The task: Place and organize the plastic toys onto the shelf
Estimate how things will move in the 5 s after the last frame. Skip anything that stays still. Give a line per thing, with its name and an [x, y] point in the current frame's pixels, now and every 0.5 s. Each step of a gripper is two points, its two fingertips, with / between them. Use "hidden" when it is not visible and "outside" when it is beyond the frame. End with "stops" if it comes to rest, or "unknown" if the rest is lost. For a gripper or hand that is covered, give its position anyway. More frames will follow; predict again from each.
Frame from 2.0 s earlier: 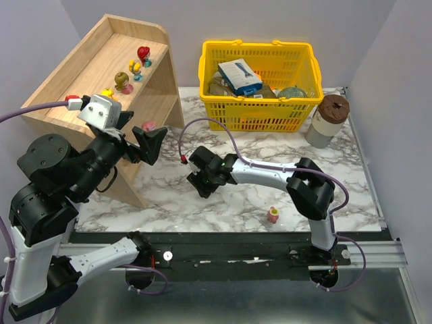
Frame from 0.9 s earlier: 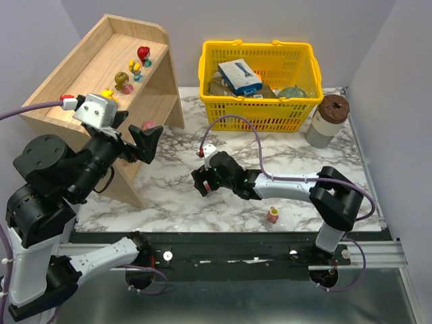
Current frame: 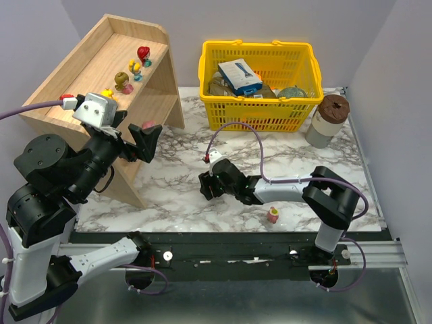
robot's right gripper: [201, 190]/[212, 182] [202, 190]/[211, 184] [180, 143]/[189, 136] [167, 116]/[174, 108] [162, 122]/[169, 113] [158, 120]/[165, 111] stops

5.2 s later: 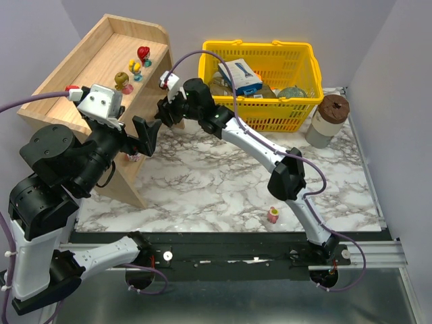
pink toy with yellow-green top: [273, 215] [273, 215] [273, 215] [273, 215] [273, 215] [273, 215] [273, 215] [273, 215] [273, 215] [273, 215] [245, 196]
robot's left gripper: [126, 107]/[160, 120] [126, 107]/[160, 120] [124, 107]/[159, 120] [124, 107]/[158, 120] [122, 107]/[157, 119] [122, 107]/[156, 119] [120, 108]/[155, 120] [122, 110]/[156, 123] [146, 110]/[176, 127] [160, 112]/[188, 132] [157, 113]/[184, 133]
robot's right gripper: [154, 118]/[161, 109] [152, 120]/[160, 110] [151, 118]/[158, 110] [148, 117]/[156, 109] [148, 120]/[158, 108] [151, 121]/[163, 109] [162, 128]/[174, 115] [203, 145]/[221, 136] [259, 195]/[280, 196] [268, 212]/[285, 216] [243, 195]/[253, 197]

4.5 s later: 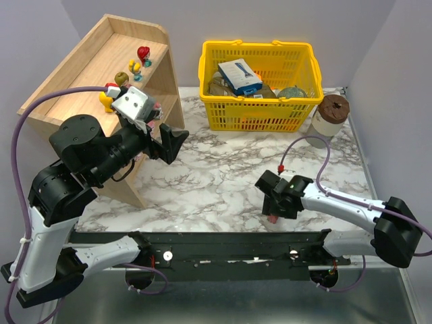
pink toy with yellow-green top: [273, 215] [245, 196] [218, 177] [213, 174] hidden hidden hidden hidden hidden hidden hidden
robot's left gripper: [160, 112]/[188, 132] [157, 113]/[184, 133] [155, 112]/[183, 132] [153, 111]/[182, 130] [152, 110]/[181, 129] [156, 106]/[185, 124] [156, 107]/[185, 125] [153, 107]/[183, 125] [147, 104]/[178, 121] [141, 95]/[174, 110] [137, 86]/[171, 100]
robot's right gripper: [268, 212]/[285, 216] [243, 195]/[253, 197] [213, 173]/[222, 177] [203, 168]/[223, 173] [209, 177]/[226, 166] [206, 178]/[217, 162] [209, 182]/[217, 169] [210, 179]/[216, 170] [197, 148]/[206, 142] [177, 103]/[188, 98] [167, 106]/[178, 101]

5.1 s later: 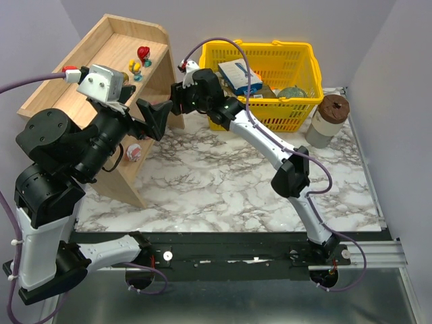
robot's right gripper: [166, 107]/[176, 102] [162, 103]/[173, 98] [164, 105]/[175, 101] [164, 106]/[174, 101] [162, 104]/[172, 100] [161, 103]/[171, 99] [160, 101]/[170, 97] [158, 103]/[171, 97] [158, 103]/[172, 97] [162, 108]/[177, 101] [174, 110]/[190, 103]

